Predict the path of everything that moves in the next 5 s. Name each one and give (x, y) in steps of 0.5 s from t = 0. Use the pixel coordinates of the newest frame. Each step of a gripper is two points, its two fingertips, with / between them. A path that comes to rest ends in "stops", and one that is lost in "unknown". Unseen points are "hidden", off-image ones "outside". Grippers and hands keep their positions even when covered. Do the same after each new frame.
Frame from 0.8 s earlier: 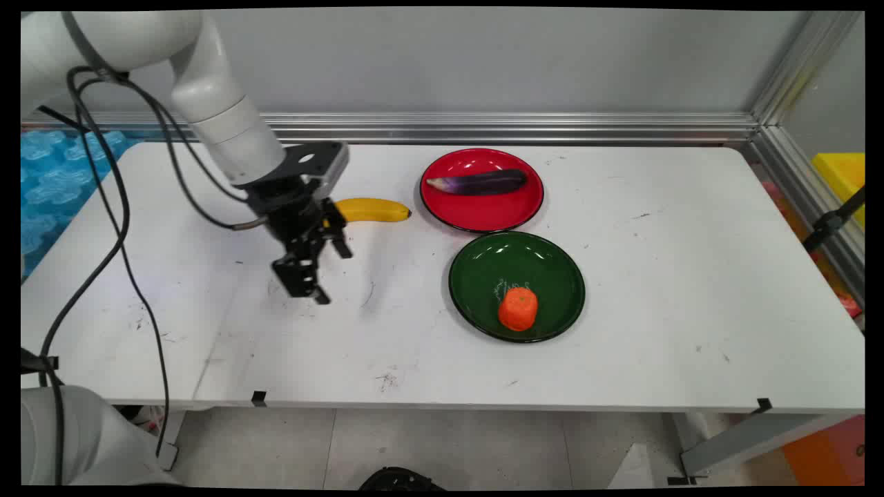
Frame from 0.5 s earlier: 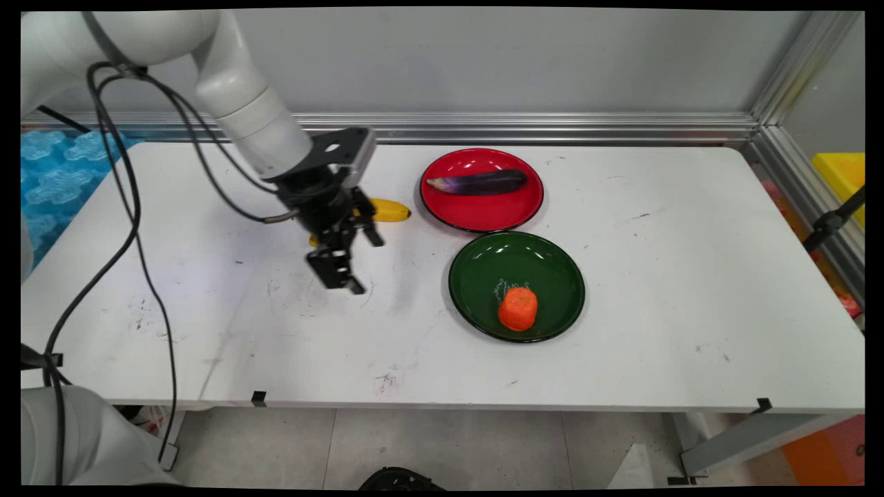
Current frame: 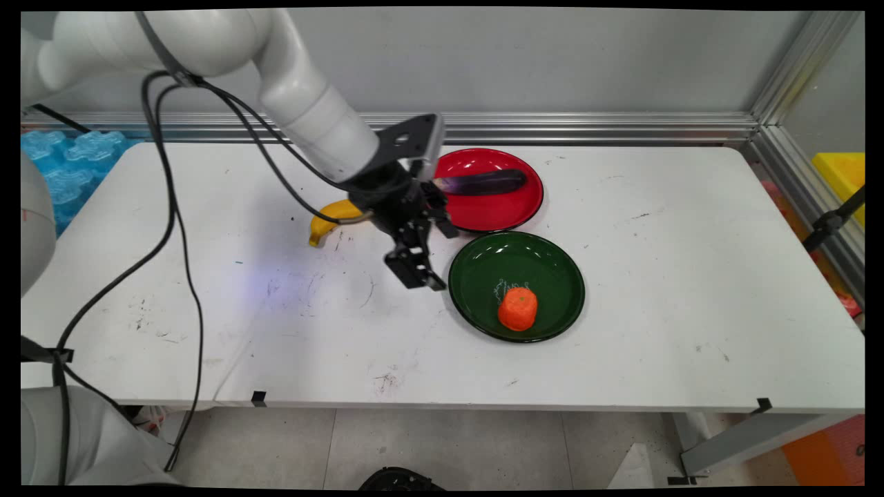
orange carrot piece: (518, 309) (518, 309) (518, 309) (518, 309) (519, 309) (521, 306) (526, 299) (530, 266) (527, 234) (520, 227) (514, 220)
black robot gripper: (441, 289)/(454, 236) (484, 303)/(494, 251) (500, 313)/(507, 260) (513, 322)/(517, 269) (515, 323)/(520, 275) (520, 320)/(522, 286) (525, 310)/(525, 282) (530, 276)/(529, 249) (529, 242)/(527, 216) (522, 235)/(520, 210) (515, 228)/(514, 203)

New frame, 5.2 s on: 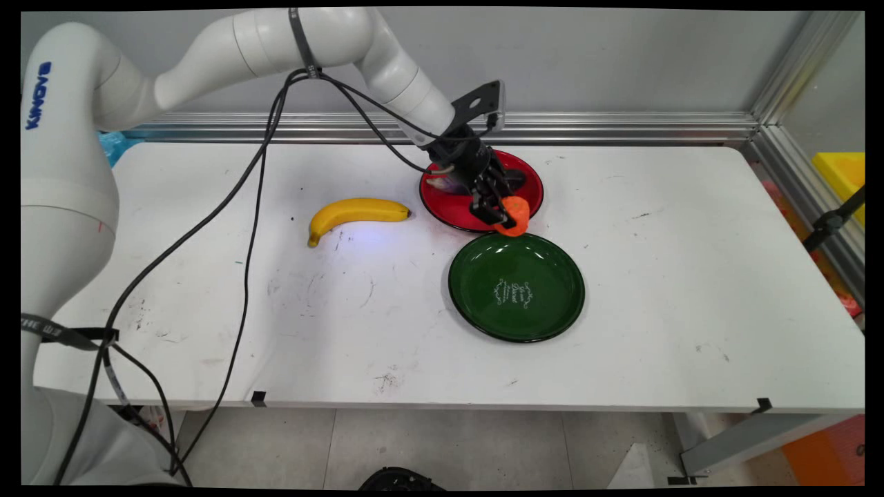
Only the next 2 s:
orange carrot piece: (511, 217) (512, 219) (508, 215) (500, 208) (493, 202)
black robot gripper: (512, 225)/(511, 200) (514, 227)/(512, 202) (509, 223)/(508, 199) (502, 217)/(500, 193) (495, 210)/(493, 186)

